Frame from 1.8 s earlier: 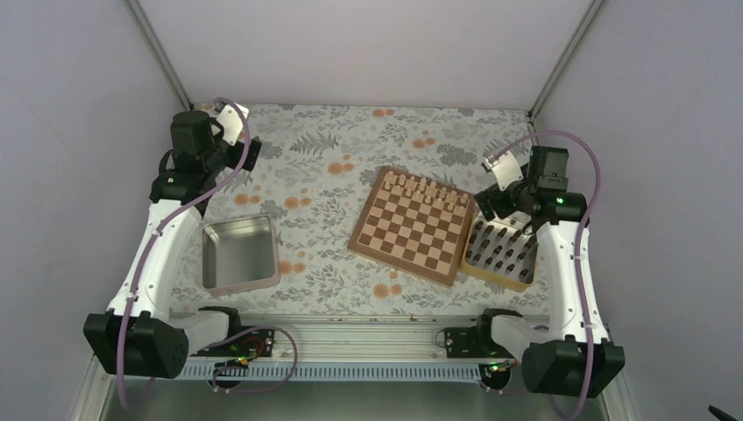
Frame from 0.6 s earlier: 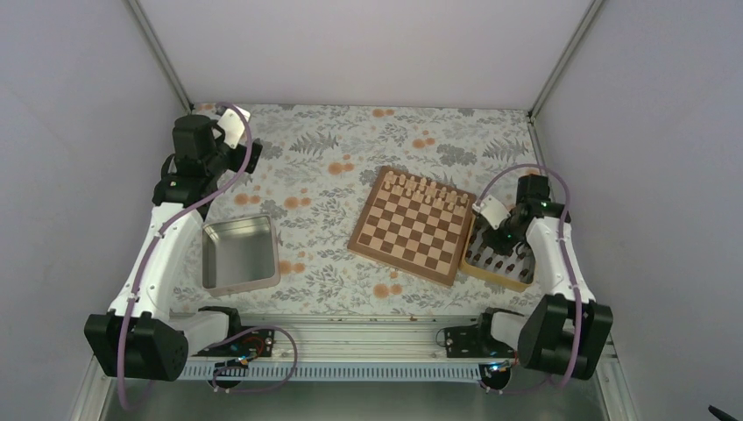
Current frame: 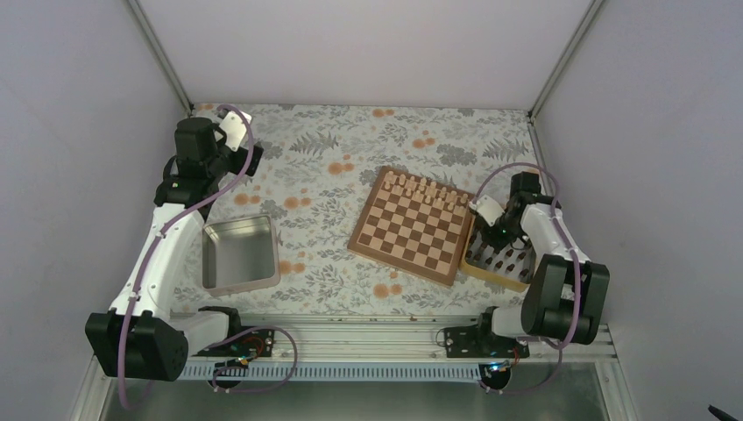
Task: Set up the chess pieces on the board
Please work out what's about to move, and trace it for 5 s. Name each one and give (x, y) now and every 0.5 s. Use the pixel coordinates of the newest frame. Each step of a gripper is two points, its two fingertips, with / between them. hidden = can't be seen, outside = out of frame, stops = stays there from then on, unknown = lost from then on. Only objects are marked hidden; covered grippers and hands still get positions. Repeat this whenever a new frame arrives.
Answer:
dark chess piece: (484, 244) (484, 244) (484, 244) hidden hidden (373, 233) (374, 236) stops
robot's right gripper: (485, 240)/(491, 235) (484, 243)/(490, 238) (485, 244)/(488, 242) (497, 224)/(499, 222) (439, 188)/(441, 186) (378, 226)/(378, 224) (376, 237)/(376, 235) (375, 237)/(376, 235) (376, 237)/(377, 235) (374, 242)/(378, 233) (404, 206)/(411, 196)

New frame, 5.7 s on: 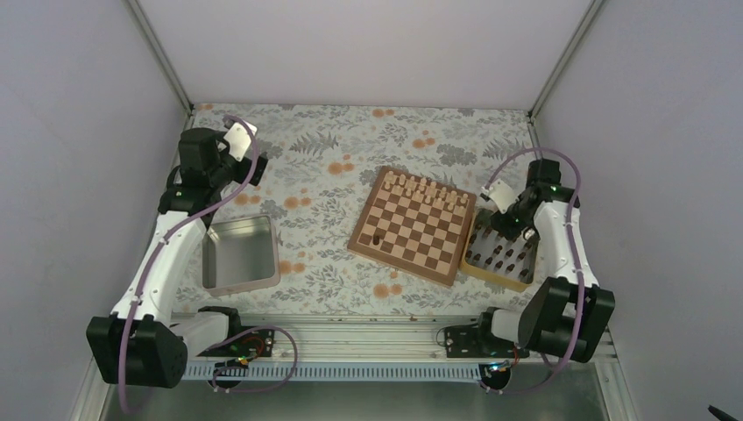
dark chess piece: (489, 230) (489, 230) (489, 230) (489, 230) (489, 230) hidden (419, 216) (407, 238) (422, 260) (427, 264) (429, 263)
robot's right gripper: (493, 226)/(501, 219) (490, 227)/(496, 221) (490, 228)/(495, 222) (489, 230)/(494, 225) (490, 229)/(493, 227) (501, 201)/(503, 199) (424, 214)/(425, 211) (408, 239)/(409, 236) (425, 263)/(426, 260) (431, 261)/(432, 258) (435, 261)/(436, 259)

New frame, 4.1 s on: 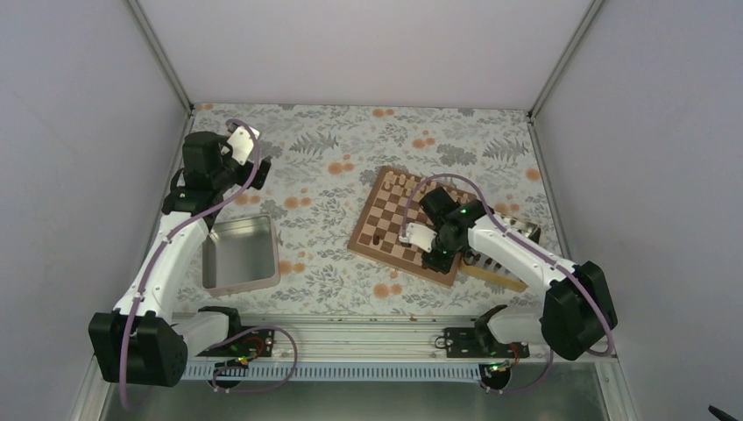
robot's right gripper: (428, 264)/(429, 262) (433, 260)/(434, 258) (434, 261)/(436, 258) (432, 259)/(433, 257) (434, 260)/(435, 258) (432, 265)/(437, 256) (446, 230)/(454, 219) (480, 235)/(488, 228) (473, 239)/(479, 233) (475, 237)/(480, 233) (478, 236)/(480, 235)

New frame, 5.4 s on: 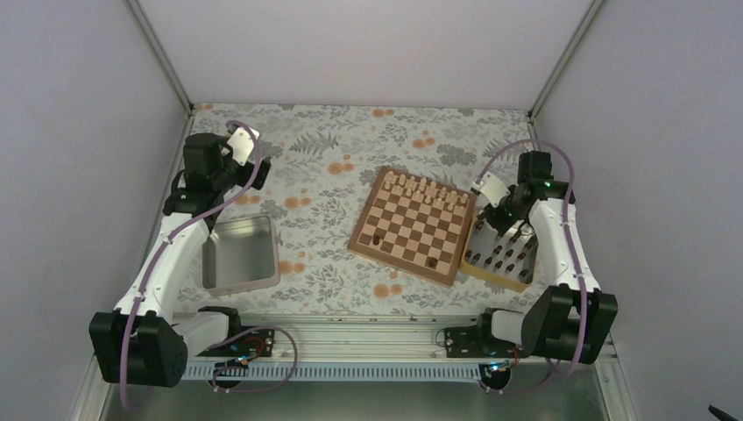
dark chess piece: (485, 221) (468, 227) (450, 232) (446, 243) (445, 248) (444, 259) stops
robot's right gripper: (487, 215)/(489, 214) (477, 223)/(478, 221) (454, 229)/(455, 228) (452, 239)/(452, 238) (451, 245)/(452, 244) (450, 256)/(451, 254) (451, 264)/(452, 263) (449, 261)/(450, 260) (448, 264)/(452, 258) (447, 245)/(454, 236) (454, 251)/(459, 244)

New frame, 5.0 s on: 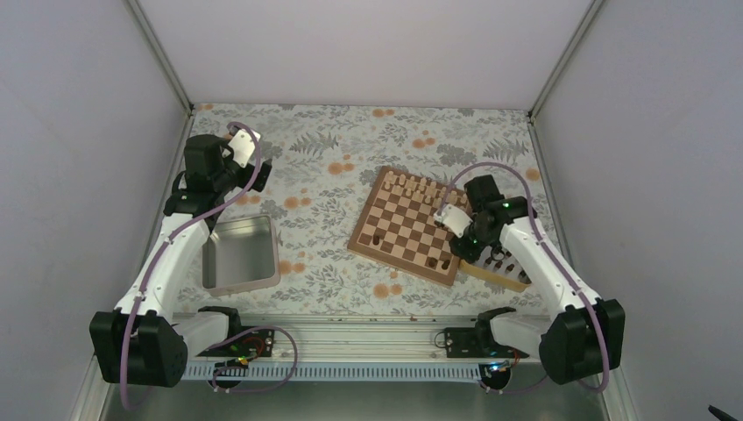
dark chess piece: (446, 264) (446, 264) (446, 264) (446, 264) (441, 247) (426, 243) (421, 252) stops
robot's right gripper: (454, 252)/(459, 246) (449, 266)/(454, 260) (446, 264)/(451, 258) (447, 260)/(449, 258) (445, 243)/(446, 241) (428, 240)/(429, 239) (424, 249)/(425, 248) (421, 253)/(422, 251) (422, 253)/(423, 251) (421, 256)/(423, 251) (421, 253)/(426, 245)

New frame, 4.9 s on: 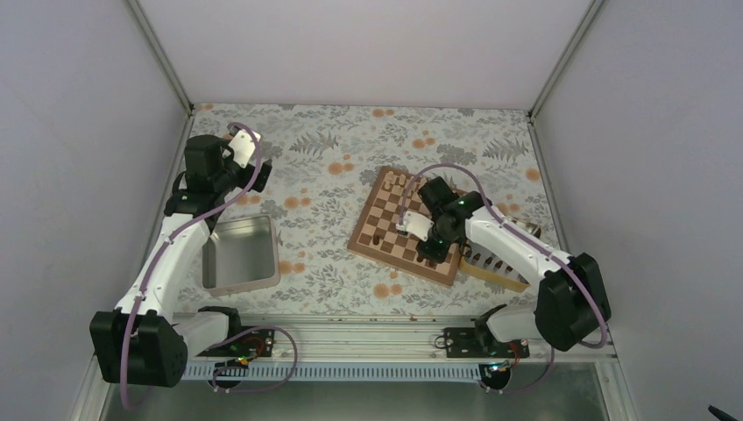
dark chess piece: hidden hidden (478, 226) (478, 226) (478, 226) (478, 226) hidden hidden (359, 228) (360, 231) (362, 237)
robot's right gripper: (421, 255)/(425, 248) (470, 229)/(478, 222) (483, 231)/(491, 225) (481, 225)/(489, 218) (480, 224)/(486, 219) (481, 224)/(484, 222) (490, 213)/(493, 210) (445, 197)/(447, 194) (368, 221)/(369, 218) (361, 228)/(362, 225) (365, 240)/(366, 237)

